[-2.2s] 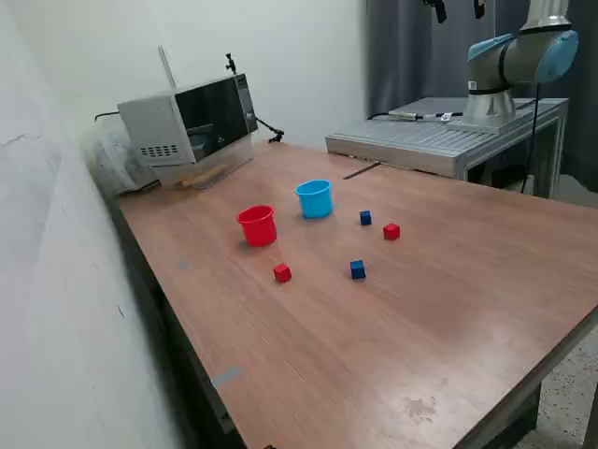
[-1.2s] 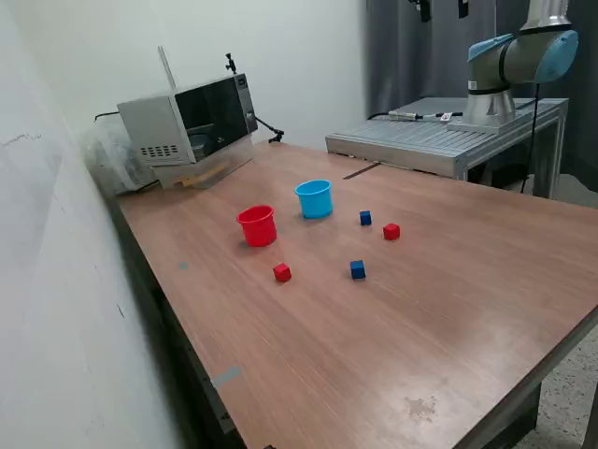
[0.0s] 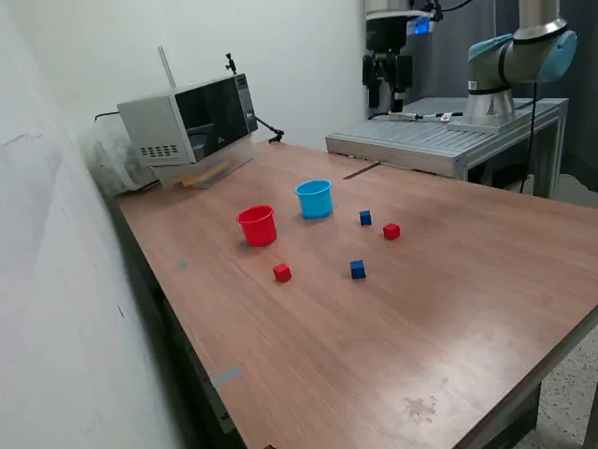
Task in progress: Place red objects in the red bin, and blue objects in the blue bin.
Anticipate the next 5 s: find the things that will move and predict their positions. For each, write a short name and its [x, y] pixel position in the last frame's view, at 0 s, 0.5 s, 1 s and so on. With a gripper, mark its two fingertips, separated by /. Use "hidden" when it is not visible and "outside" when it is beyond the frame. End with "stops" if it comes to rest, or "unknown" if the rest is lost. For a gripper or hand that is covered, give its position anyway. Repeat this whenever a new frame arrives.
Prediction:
blue cube: [365, 218] [365, 218] [365, 218] [365, 218] [365, 218] [365, 218] [371, 191] [377, 164] [350, 156] [320, 155] [315, 168]
gripper: [376, 110]/[396, 115] [363, 166]/[377, 178] [358, 185]/[368, 200] [358, 192]/[366, 208] [360, 198]/[369, 215] [365, 210]/[369, 218] [370, 216]/[370, 216] [383, 174]/[383, 174] [348, 140]/[348, 140] [322, 157]/[322, 157] [317, 168]/[317, 168]

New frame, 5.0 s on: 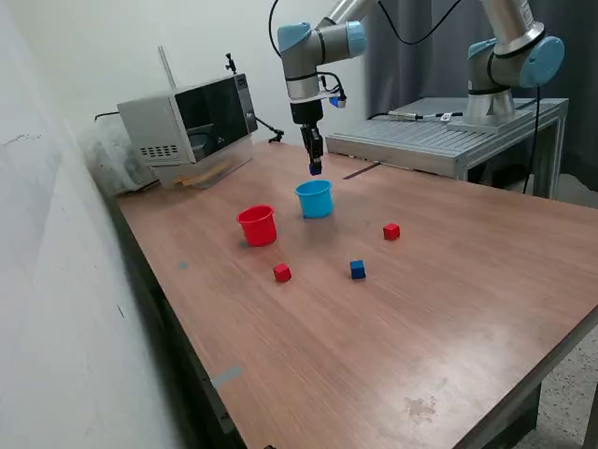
blue cube: [358, 269] [358, 269] [358, 269] [358, 269] [358, 269] [358, 269] [358, 269] [358, 269] [358, 269] [357, 269] [354, 257]
gripper: [317, 168]/[317, 168] [312, 156]/[320, 167] [321, 122]/[335, 129] [375, 68]/[403, 68] [421, 51]/[456, 46] [397, 116]/[426, 120] [364, 216]/[381, 238] [344, 242]/[354, 267] [348, 249]/[359, 275] [363, 270]/[363, 270] [361, 263]/[361, 263]

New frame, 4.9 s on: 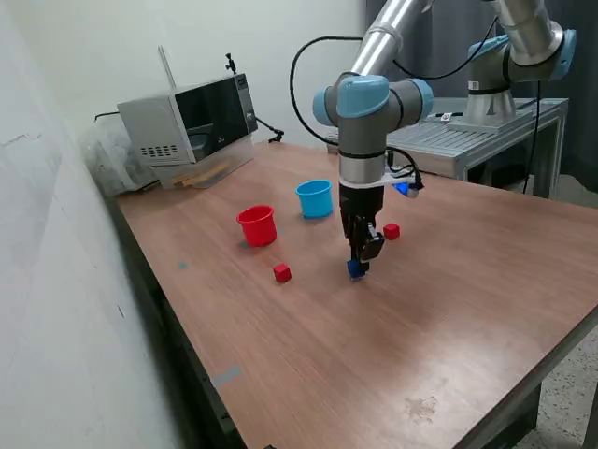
blue cube: [356, 268] [346, 211] [334, 184] [322, 157] [319, 161] hidden hidden hidden hidden hidden hidden
gripper: [362, 268]/[362, 268] [351, 211]/[351, 211] [346, 157]/[346, 157] [326, 155]/[326, 155] [323, 159]/[323, 159] [319, 164]/[319, 164] [319, 150]/[326, 162] [344, 116]/[362, 124] [357, 97]/[385, 103] [319, 157]/[346, 168] [301, 229]/[325, 246]

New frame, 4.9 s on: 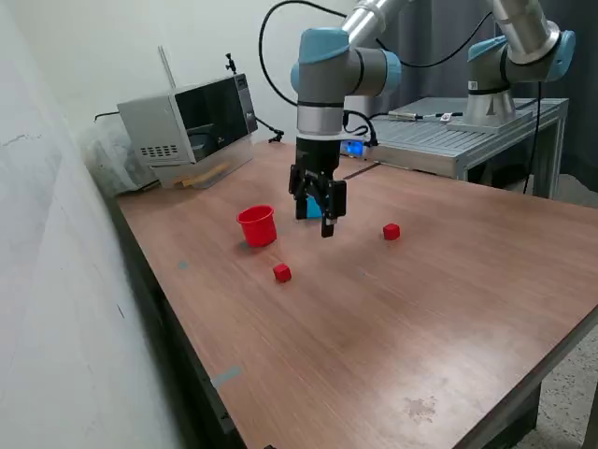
red cube: [282, 272] [282, 272] [282, 272] [282, 272] [282, 272] [284, 259] [284, 216] [275, 186] [261, 198] hidden hidden
gripper: [303, 220]/[327, 237] [290, 244]/[312, 263] [278, 253]/[297, 274] [270, 256]/[289, 276] [279, 271]/[279, 271] [283, 268]/[283, 268] [286, 208]/[286, 208] [263, 173]/[263, 173] [253, 196]/[253, 196] [255, 206]/[255, 206] [262, 169]/[276, 179]

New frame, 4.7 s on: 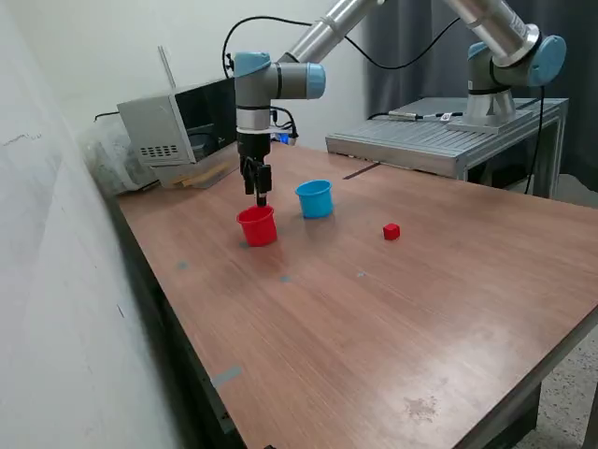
red cube: [392, 231] [392, 231] [392, 231] [392, 231] [392, 231] [392, 231] [392, 231] [392, 231] [389, 217] [385, 200] [368, 158]
gripper: [250, 193]/[261, 205] [284, 149]/[303, 157] [344, 138]/[373, 143] [373, 150]/[409, 152] [373, 195]/[403, 201] [379, 210]/[408, 218] [384, 214]/[414, 223] [383, 220]/[412, 230] [396, 231]/[396, 231] [389, 202]/[389, 202] [378, 148]/[378, 148]

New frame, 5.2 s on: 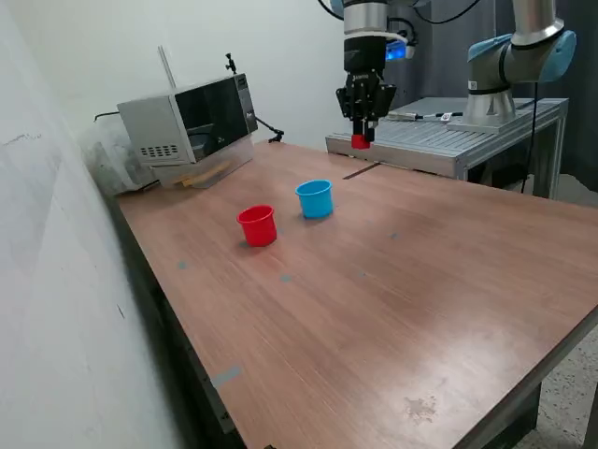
red cube: [361, 141] [312, 162] [263, 183] [258, 195] [253, 195] [251, 195] hidden hidden hidden hidden hidden
gripper: [366, 142]/[366, 142] [285, 158]/[285, 158] [266, 183]/[266, 183] [261, 196]/[261, 196] [256, 196]/[256, 196] [254, 195]/[254, 195] [252, 183]/[259, 195] [283, 122]/[298, 129] [376, 21]/[407, 17] [449, 4]/outside [480, 9]/[522, 4]

